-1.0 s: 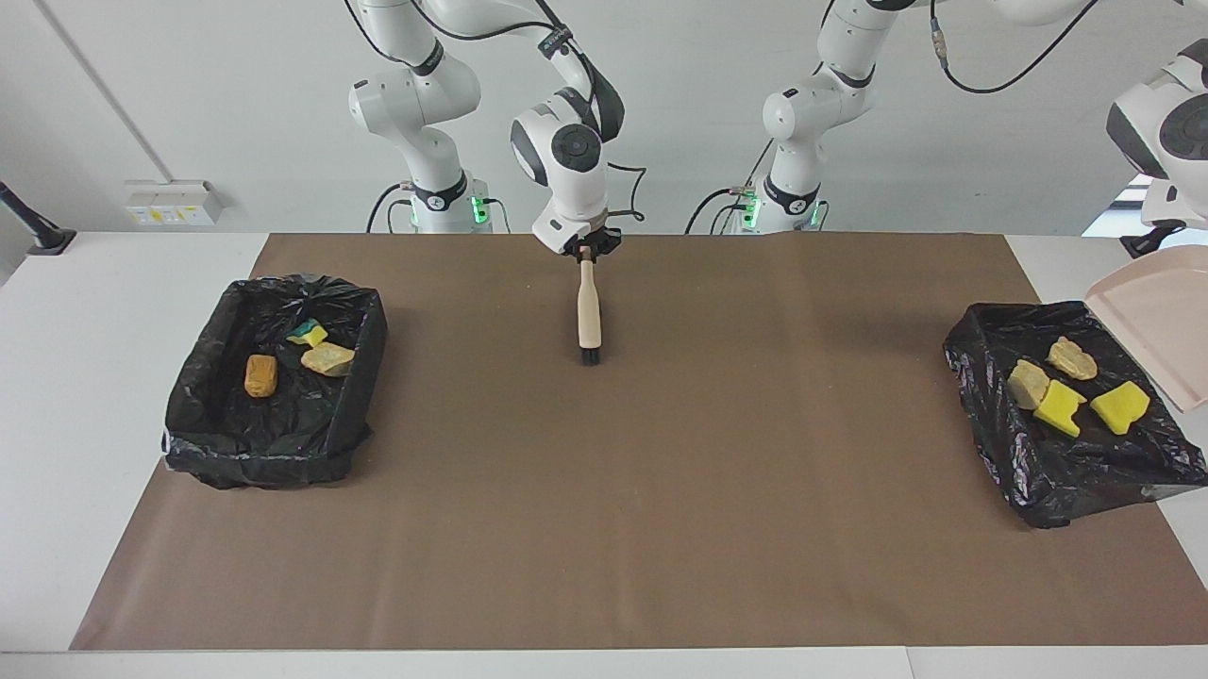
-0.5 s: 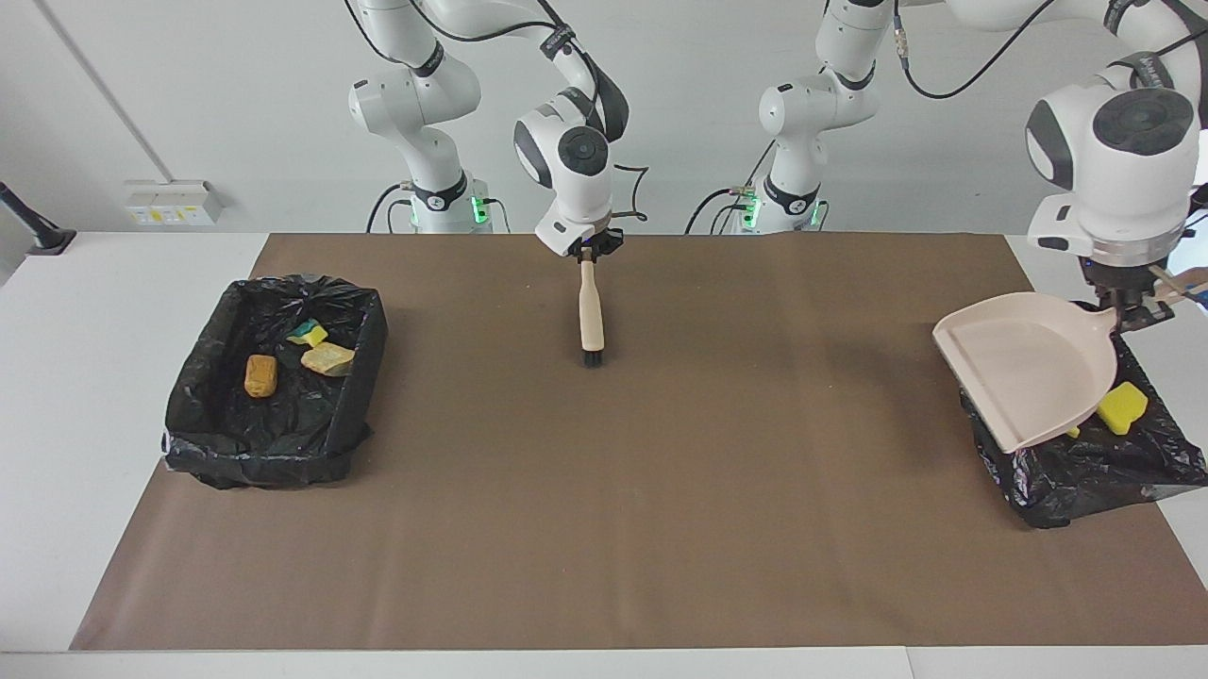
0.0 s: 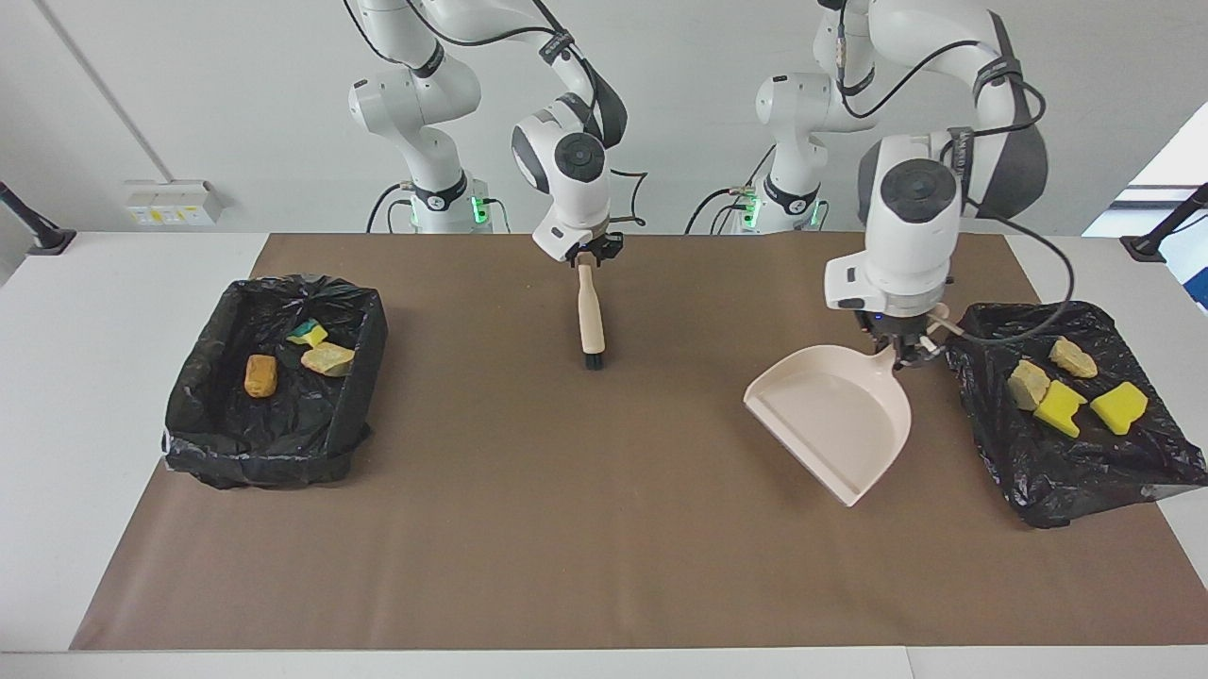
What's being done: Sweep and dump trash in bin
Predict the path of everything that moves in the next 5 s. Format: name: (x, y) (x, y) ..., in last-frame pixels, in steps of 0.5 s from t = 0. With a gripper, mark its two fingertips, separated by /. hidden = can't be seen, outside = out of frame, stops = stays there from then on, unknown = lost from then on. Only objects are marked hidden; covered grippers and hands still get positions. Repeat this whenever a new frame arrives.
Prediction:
pale pink dustpan: (834, 415) (743, 431) (657, 447) (630, 467) (617, 487) stops
robot's left gripper: (886, 353)/(903, 365) (729, 369)/(747, 375) (667, 376)/(685, 379) (611, 409)/(629, 410) (608, 422)/(627, 422) (590, 413)/(640, 417) (698, 372)/(758, 371) (841, 269)/(909, 276) (905, 189)/(978, 198) (930, 190)/(1004, 199) (930, 186)/(1004, 195)
robot's right gripper: (576, 265)/(597, 264) (560, 269)/(607, 267) (481, 258)/(535, 253) (391, 255)/(453, 252) (345, 251)/(410, 249) (308, 225)/(374, 225) (277, 200)/(345, 202) (244, 207)/(312, 209) stops

